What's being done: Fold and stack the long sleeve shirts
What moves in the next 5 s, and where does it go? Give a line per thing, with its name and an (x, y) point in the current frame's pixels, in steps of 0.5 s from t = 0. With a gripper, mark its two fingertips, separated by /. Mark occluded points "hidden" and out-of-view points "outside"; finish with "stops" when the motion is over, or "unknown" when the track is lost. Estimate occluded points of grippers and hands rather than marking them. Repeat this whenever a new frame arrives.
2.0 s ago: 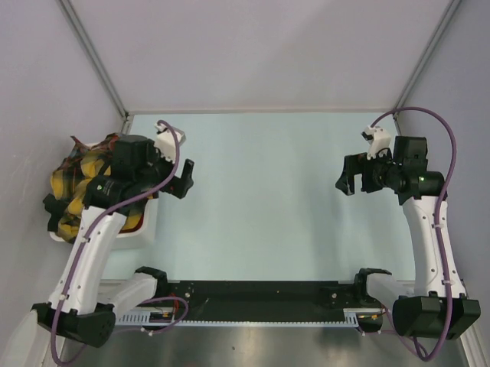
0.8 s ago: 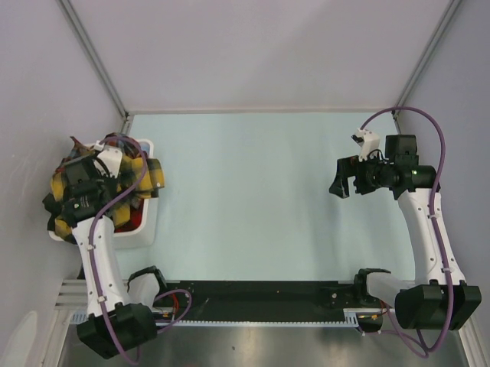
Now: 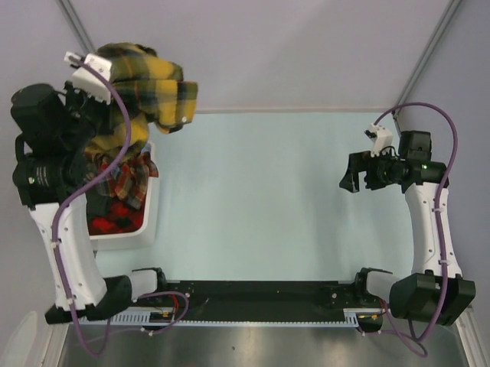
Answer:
yellow plaid shirt: (132, 99) (288, 161) (294, 202) (297, 202) (297, 203) (301, 199) (327, 171) (346, 163) (318, 134) (288, 134) (302, 164)
robot's left gripper: (113, 98)/(114, 99) (228, 121)/(246, 143) (225, 181)/(239, 200) (279, 203)/(285, 226) (276, 192)/(276, 192) (227, 171)/(237, 180) (238, 173)/(250, 192) (294, 181)/(302, 200) (270, 136)/(270, 136) (227, 115)/(227, 115) (299, 153)/(299, 153)
robot's right gripper: (341, 184)/(363, 179) (358, 173)/(382, 170) (325, 204)/(344, 192) (334, 191)/(354, 187) (314, 197)/(329, 189) (287, 210)/(287, 210) (367, 113)/(367, 113) (399, 90)/(399, 90) (424, 51)/(424, 51) (439, 59)/(439, 59) (417, 61)/(417, 61)

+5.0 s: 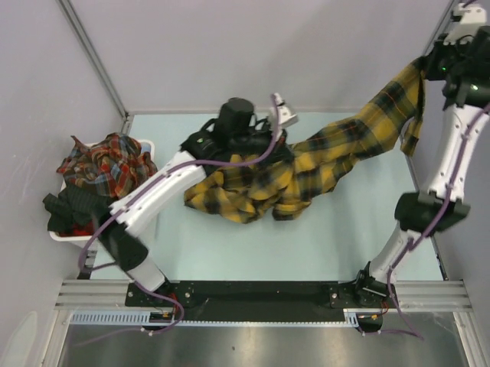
yellow plaid shirt: (302, 161) (296, 184) (296, 185) (294, 190) (284, 205) (280, 212) (280, 212) (280, 212) (280, 211) (271, 221) (267, 226)
robot's left gripper: (293, 154)/(293, 154) (252, 150)/(265, 169) (229, 176)/(237, 197) (245, 158)/(251, 173) (209, 233)/(209, 233) (219, 179)/(226, 195) (227, 173)/(237, 188) (224, 169)/(236, 185) (219, 169)/(232, 185) (219, 167)/(232, 182) (236, 165)/(249, 174)
robot's right gripper: (423, 60)/(423, 60) (371, 111)/(394, 107) (343, 193)/(361, 192) (365, 191)/(383, 196) (370, 179)/(386, 185) (361, 155)/(373, 160) (366, 117)/(382, 120) (360, 122)/(371, 122) (374, 108)/(374, 108) (347, 159)/(347, 159) (328, 205)/(333, 201)

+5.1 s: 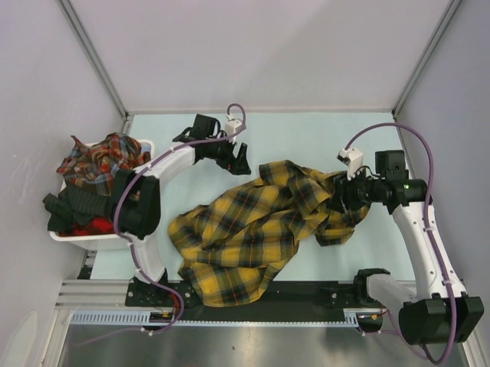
yellow plaid shirt: (266, 226) (267, 226) (268, 226) (268, 216) (269, 212) (270, 227) (271, 234) (271, 234) (271, 234) (275, 232) (275, 232)
robot's left gripper: (238, 164)/(251, 173) (257, 162)/(269, 169) (257, 162)/(270, 169) (264, 163)/(264, 163) (227, 121)/(227, 121) (253, 205)/(253, 205) (230, 213)/(234, 232) (259, 183)/(263, 204) (264, 219)/(264, 219) (221, 211)/(228, 221) (231, 202)/(224, 224)
robot's right gripper: (326, 206)/(336, 200) (353, 194)/(371, 177) (335, 185)/(346, 164) (351, 154)/(351, 154) (379, 107)/(379, 107) (385, 133)/(385, 133) (380, 194)/(380, 194) (378, 208)/(378, 208) (378, 208)/(378, 208) (384, 183)/(384, 183) (381, 188)/(381, 188)

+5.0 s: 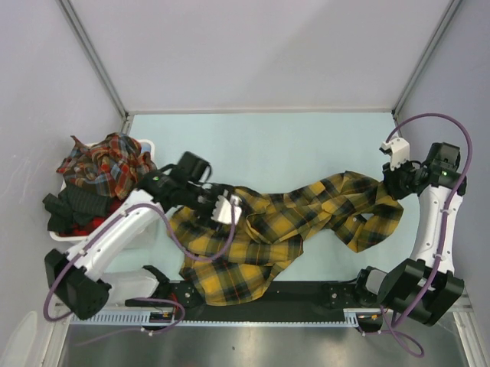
yellow plaid shirt: (275, 232) (275, 232) (276, 227) (279, 210) (291, 166) (313, 135) (295, 177) (278, 217) (276, 203) (275, 193) (277, 193)
robot's left gripper: (231, 202)/(224, 224) (258, 218)/(241, 225) (251, 220)/(247, 221) (229, 141)/(229, 141) (200, 104)/(200, 104) (183, 81)/(183, 81) (114, 100)/(114, 100) (210, 134)/(210, 134) (212, 108)/(220, 115) (189, 141)/(203, 156) (198, 202)/(205, 222)
robot's right gripper: (381, 188)/(381, 188) (381, 189)/(381, 189) (383, 190)/(383, 190) (412, 134)/(412, 134) (417, 68)/(417, 68) outside outside (370, 120)/(370, 120) (345, 98)/(354, 93) (390, 144)/(415, 138) (343, 213)/(360, 208)

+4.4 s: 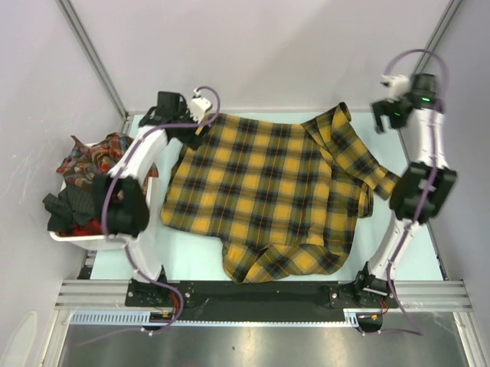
robot's left gripper: (188, 131)/(203, 144) (199, 201)/(206, 220) (201, 220)/(204, 238) (212, 212)/(214, 234) (217, 204)/(221, 226) (218, 203)/(222, 226) (219, 202)/(223, 224) (219, 192)/(227, 211) (245, 252)/(236, 275) (246, 270)/(245, 271) (274, 284)/(274, 284)
robot's right gripper: (376, 130)/(400, 122) (344, 207)/(361, 201) (355, 216)/(363, 214) (378, 176)/(397, 172) (373, 173)/(391, 172) (371, 174)/(385, 173) (382, 158)/(382, 158) (393, 79)/(399, 80) (359, 155)/(379, 151) (355, 182)/(372, 174) (363, 191)/(379, 185)

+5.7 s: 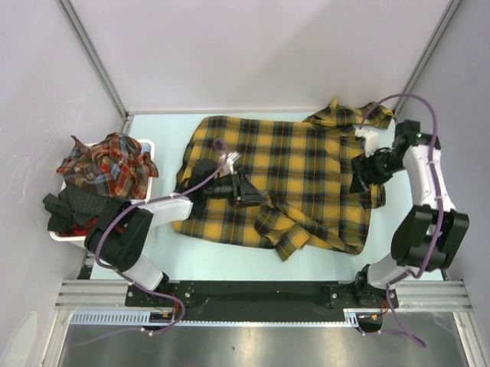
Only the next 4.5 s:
robot's left gripper: (261, 203)/(267, 199) (262, 214)/(266, 233) (273, 238)/(266, 257) (281, 232)/(281, 232) (295, 170)/(295, 170) (287, 141)/(287, 141) (284, 133)/(284, 133) (277, 248)/(274, 258) (210, 231)/(208, 248) (185, 231)/(184, 241)
robot's right gripper: (350, 191)/(364, 183) (316, 227)/(322, 215) (329, 222)/(338, 212) (332, 220)/(347, 208) (326, 213)/(342, 195) (303, 224)/(317, 202) (307, 203)/(312, 198) (330, 196)/(330, 196) (330, 230)/(330, 230) (334, 234)/(334, 234)

